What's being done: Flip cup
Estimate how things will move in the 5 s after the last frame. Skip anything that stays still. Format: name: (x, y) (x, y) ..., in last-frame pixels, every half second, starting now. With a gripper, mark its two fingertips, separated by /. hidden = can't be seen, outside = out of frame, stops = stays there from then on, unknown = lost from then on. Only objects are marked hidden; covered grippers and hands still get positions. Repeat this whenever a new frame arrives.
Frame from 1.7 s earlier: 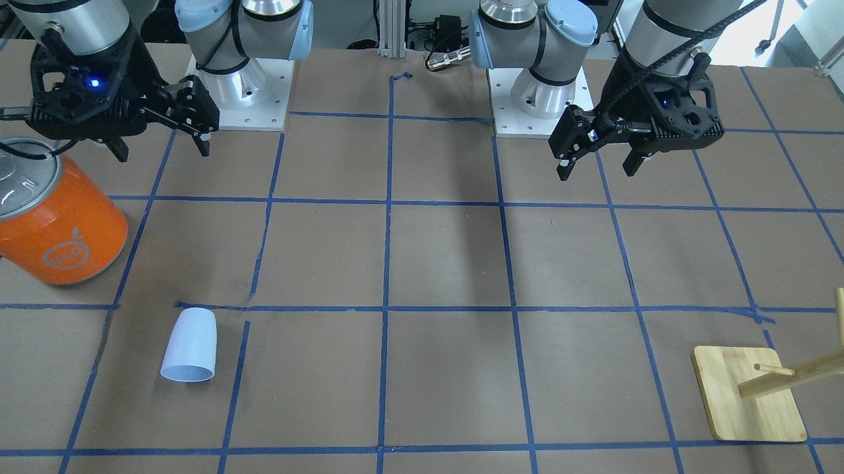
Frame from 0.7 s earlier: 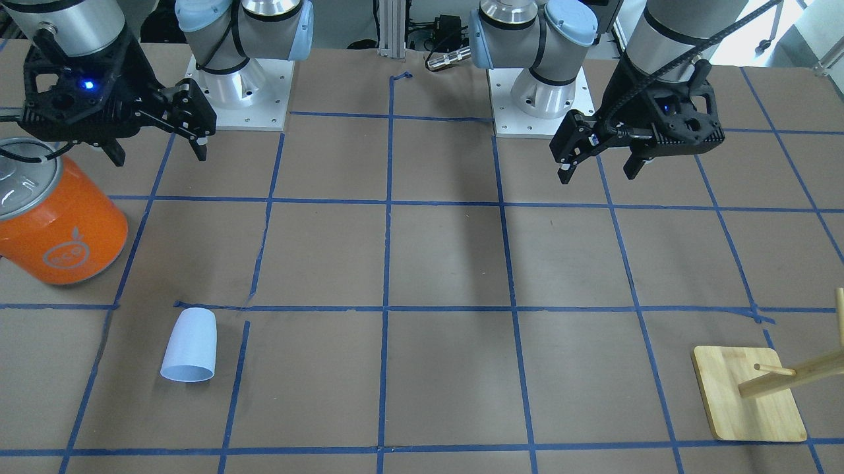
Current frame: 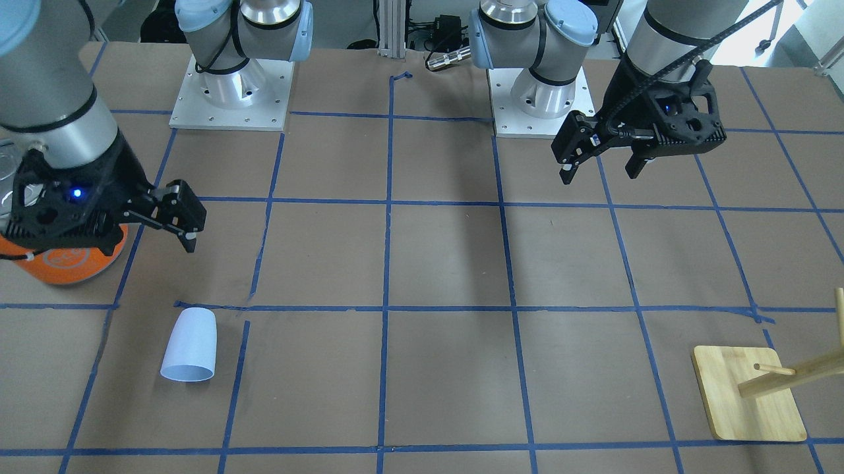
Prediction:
light blue cup: (190, 346) (190, 346) (190, 346) (190, 346) (190, 346) (202, 345) (241, 341) (280, 337) (321, 329) (366, 313) (385, 310)
robot's left gripper: (626, 175)/(566, 181) (625, 175)/(565, 181) (626, 174)/(565, 179) (628, 173)/(568, 178) (631, 172)/(571, 178) (632, 172)/(571, 178) (629, 173)/(569, 178) (632, 175)/(572, 181) (682, 185)/(621, 191) (706, 186)/(647, 192) (709, 186)/(649, 192)
robot's right gripper: (190, 246)/(116, 249) (186, 340)/(120, 341) (198, 358)/(139, 358) (212, 356)/(159, 356) (217, 357)/(165, 358) (216, 359)/(176, 360) (209, 359)/(194, 360) (251, 351)/(235, 357) (335, 326)/(323, 337) (387, 309)/(381, 321) (427, 302)/(426, 314)

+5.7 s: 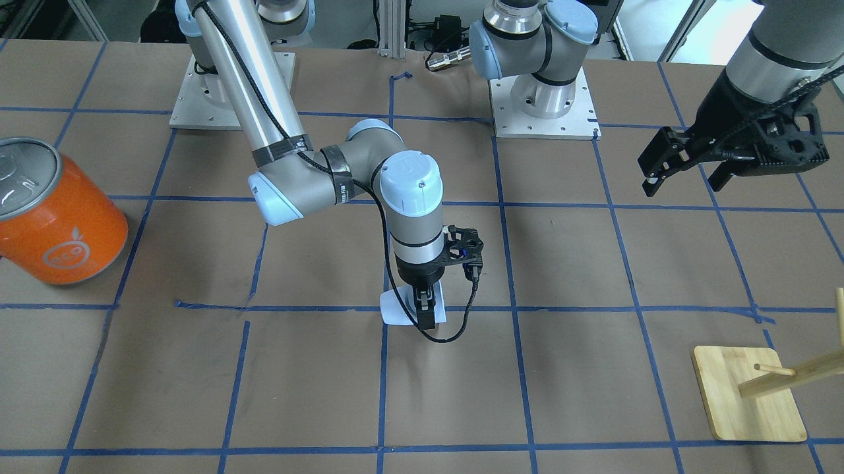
light blue cup: (411, 307) (414, 309) (415, 311) (415, 311) (415, 312) (415, 312) (415, 312) (415, 312) (415, 313) (415, 313) (430, 318)
robot's left gripper: (709, 187)/(648, 192) (707, 187)/(647, 192) (706, 186)/(646, 191) (700, 185)/(641, 190) (696, 191)/(638, 196) (657, 226)/(600, 226) (563, 286)/(512, 280) (500, 320)/(454, 312) (460, 318)/(416, 309) (448, 313)/(407, 305) (434, 311)/(414, 308)
robot's right gripper: (427, 303)/(428, 315) (426, 304)/(427, 316) (425, 299)/(426, 322) (423, 300)/(424, 325) (404, 293)/(403, 317) (335, 267)/(324, 294) (278, 221)/(250, 252) (256, 191)/(195, 222) (228, 160)/(153, 184) (221, 156)/(144, 170) (220, 160)/(143, 166)

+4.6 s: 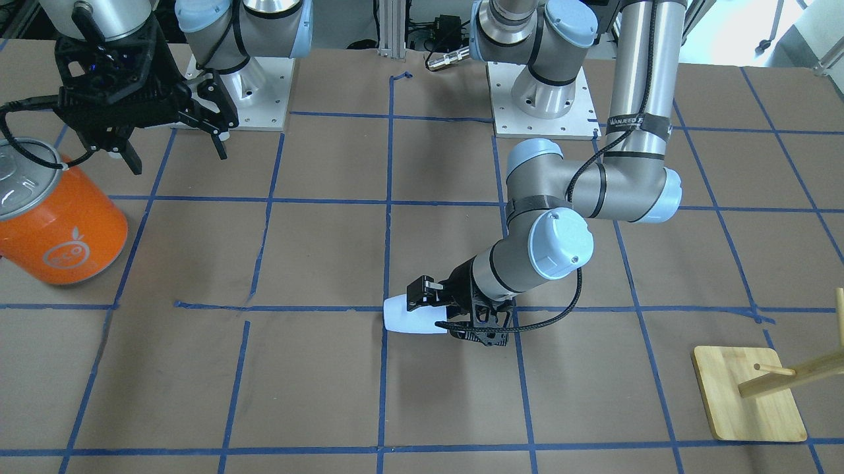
light blue cup: (415, 313) (432, 319) (448, 325) (465, 330) (527, 359) (591, 389) (607, 393) (608, 388) (604, 384) stops
robot's left gripper: (447, 312)/(407, 305) (434, 311)/(414, 308) (430, 320)/(420, 321) (458, 332)/(456, 332) (533, 351)/(531, 351) (583, 389)/(581, 389) (596, 394)/(594, 394) (594, 386)/(592, 386) (594, 382)/(585, 382) (624, 347)/(572, 347) (641, 236)/(575, 240)

